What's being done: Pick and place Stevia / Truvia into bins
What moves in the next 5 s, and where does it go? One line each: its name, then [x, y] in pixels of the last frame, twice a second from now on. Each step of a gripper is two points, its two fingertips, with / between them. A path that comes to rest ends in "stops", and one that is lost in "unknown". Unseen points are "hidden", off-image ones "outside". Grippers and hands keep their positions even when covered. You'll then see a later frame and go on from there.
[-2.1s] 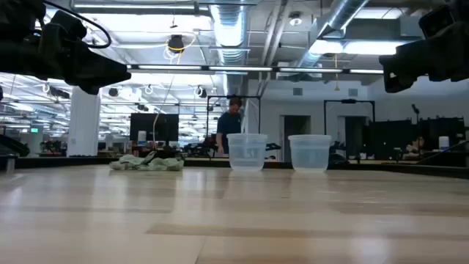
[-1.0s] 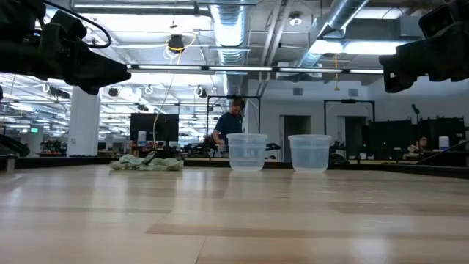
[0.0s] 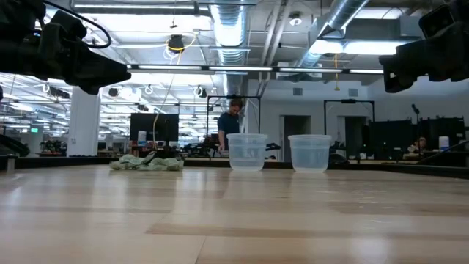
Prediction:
robot's left gripper: [130, 78]/[126, 72] [130, 78]/[126, 72] [130, 78]/[126, 72] [130, 76]/[126, 68] [131, 57]/[128, 47] [132, 67]/[129, 57] [159, 117]/[160, 118] [182, 143]/[182, 146] [165, 160]/[165, 165] [164, 161]/[164, 165] [166, 162]/[166, 162]
robot's right gripper: [394, 54]/[380, 62] [394, 54]/[380, 62] [387, 59]/[375, 64] [386, 45]/[374, 54] [387, 31]/[375, 41] [371, 50]/[364, 56] [364, 43]/[360, 47] [363, 56]/[359, 58] [363, 61]/[358, 63] stops

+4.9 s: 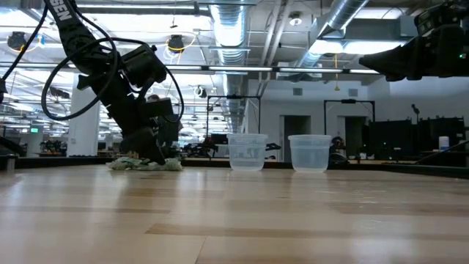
robot's left gripper: [164, 163]/[164, 163] [171, 161]/[171, 161] [174, 159]/[174, 159] [181, 153]/[181, 153] [189, 147]/[189, 148] [175, 156]/[173, 161] [176, 155]/[174, 161] [177, 160]/[173, 166] [186, 173]/[183, 181] [169, 175]/[166, 182] [168, 178]/[167, 181]
robot's right gripper: [363, 61]/[358, 63] [363, 63]/[358, 65] [363, 66]/[359, 68] [363, 66]/[359, 68] [363, 68]/[359, 70] [363, 70]/[359, 72] [363, 70]/[359, 72] [363, 70]/[359, 72] [362, 71]/[358, 72] stops

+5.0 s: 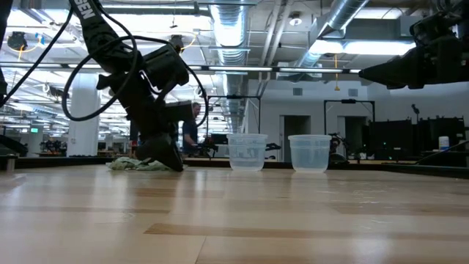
green sweetener packet: [180, 166] [177, 166] [197, 141] [222, 120] [248, 100] [249, 135] [250, 158] stops
robot's left gripper: [168, 178]/[167, 181] [174, 169]/[174, 169] [199, 139]/[199, 139] [237, 78]/[237, 78] [251, 92]/[251, 92] [243, 103]/[246, 104] [219, 102]/[220, 102] [180, 130]/[179, 131] [171, 154]/[168, 157] [168, 163]/[164, 168] [168, 166]/[167, 167]

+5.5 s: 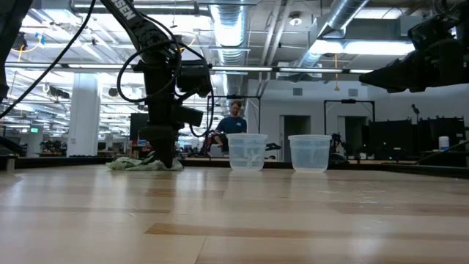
green sweetener packet: [166, 166] [188, 146] [234, 116] [240, 148] [243, 166] stops
green sweetener packet: [174, 164] [174, 164] [174, 164] [174, 164] [174, 164] [174, 164] [174, 164] [174, 164] [173, 165] [173, 165] [198, 139]
robot's left gripper: [168, 166]/[168, 166] [174, 160]/[174, 160] [240, 98]/[240, 98] [247, 111]/[247, 111] [233, 114]/[234, 120] [185, 140]/[180, 145] [175, 151]/[169, 156] [179, 151]/[174, 156] [178, 162]/[172, 167] [174, 163]/[172, 165] [195, 145]/[195, 146]

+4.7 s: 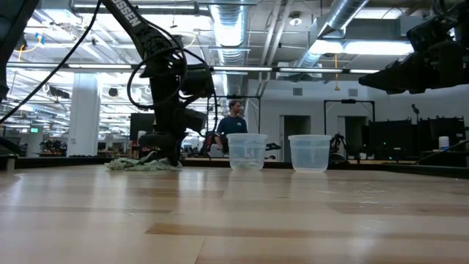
green sweetener packet: [174, 165] [211, 126] [248, 104] [247, 164] stops
green sweetener packet: [162, 164] [162, 164] [162, 164] [162, 164] [162, 164] [163, 165] [164, 166] [164, 166] [165, 165] [183, 155] [222, 130]
robot's left gripper: [175, 164]/[174, 164] [216, 121]/[216, 121] [251, 97]/[251, 97] [245, 100]/[247, 101] [171, 139]/[168, 141] [167, 149]/[163, 152] [168, 154]/[165, 158] [166, 164]/[162, 168] [166, 165]/[165, 165] [175, 156]/[175, 156] [235, 123]/[235, 123]

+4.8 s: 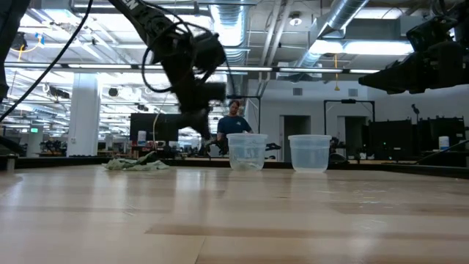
green sweetener packet: [208, 140] [248, 109] [249, 151] [249, 157] stops
green sweetener packet: [160, 166] [160, 166] [160, 166] [160, 166] [160, 166] [160, 166] [164, 166] [170, 166] [174, 166] stops
robot's left gripper: [210, 139]/[210, 139] [252, 105]/[252, 105] [247, 106]/[248, 110] [214, 120]/[212, 130] [175, 151]/[174, 155] [159, 157]/[159, 161] [163, 163]/[163, 168] [165, 166]/[165, 166] [176, 165]/[176, 165] [182, 157]/[182, 157] [178, 159]/[175, 164]

